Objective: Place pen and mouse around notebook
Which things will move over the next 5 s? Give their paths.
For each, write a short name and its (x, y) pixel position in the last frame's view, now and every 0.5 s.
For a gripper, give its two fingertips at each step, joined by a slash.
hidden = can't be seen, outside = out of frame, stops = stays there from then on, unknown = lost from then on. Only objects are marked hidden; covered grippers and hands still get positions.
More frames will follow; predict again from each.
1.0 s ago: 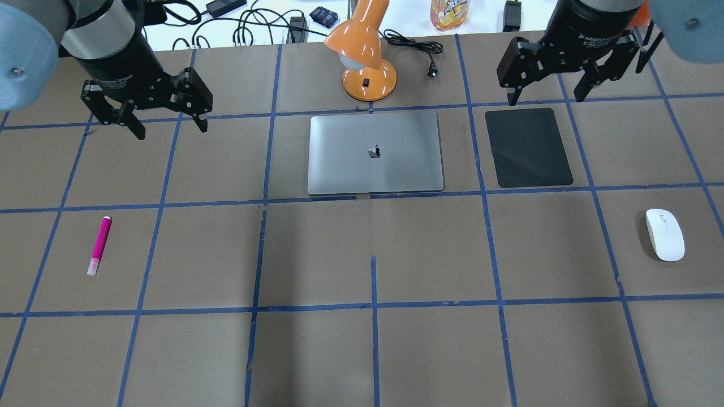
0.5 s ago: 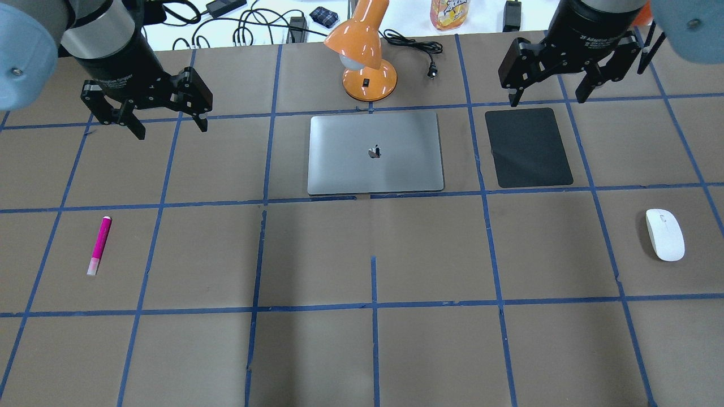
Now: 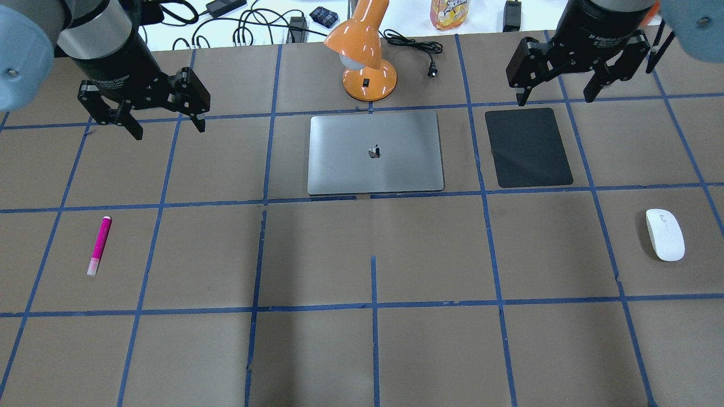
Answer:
pink pen: (100, 245) (100, 245) (100, 245) (100, 245) (100, 245) (100, 245) (96, 245) (90, 244) (91, 237) (131, 233) (206, 237)
white computer mouse: (665, 234) (665, 234) (665, 234) (665, 234) (665, 234) (665, 234) (665, 234) (668, 226) (656, 176) (623, 141) (581, 141)
robot's left gripper: (134, 141)/(191, 134) (72, 190)/(119, 181) (56, 233)/(98, 225) (58, 240)/(99, 236) (73, 243)/(111, 242) (78, 246)/(113, 245) (87, 247)/(106, 247) (91, 245)/(98, 245) (82, 241)/(89, 241) (121, 224)/(129, 224) (198, 226)/(206, 223)
robot's right gripper: (536, 94)/(599, 92) (621, 90)/(688, 96) (700, 132)/outside (665, 190)/(713, 191) (650, 217)/(694, 219) (643, 230)/(687, 233) (642, 231)/(680, 234) (648, 229)/(676, 231) (642, 173)/(672, 172) (584, 127)/(612, 126) (534, 126)/(560, 128)

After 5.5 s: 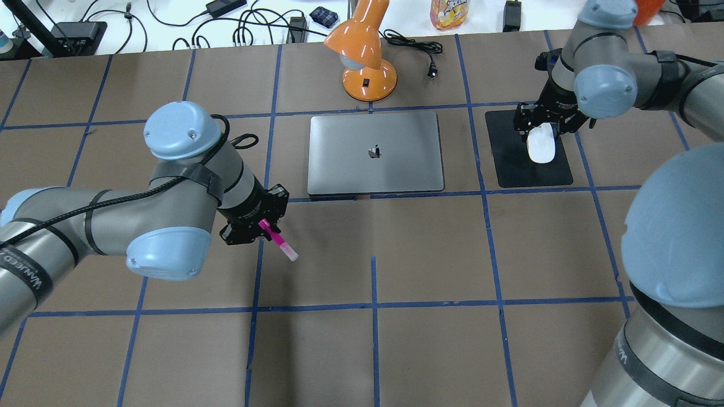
pink pen: (278, 240) (324, 247) (353, 239) (362, 235) stops
robot's left gripper: (267, 237)/(274, 232) (317, 250)/(321, 243) (347, 242)/(350, 235) (357, 239)/(358, 232) (363, 242)/(365, 227) (340, 229)/(353, 192) (274, 205)/(302, 171) (190, 179)/(236, 157) (150, 152)/(207, 140) stops
robot's right gripper: (524, 140)/(549, 141) (521, 146)/(545, 147) (518, 140)/(557, 141) (541, 127)/(587, 128) (581, 125)/(642, 126) (594, 109)/(663, 112) (502, 82)/(564, 87) (475, 77)/(534, 78) (487, 73)/(545, 72) (495, 70)/(554, 69) (495, 70)/(554, 69)

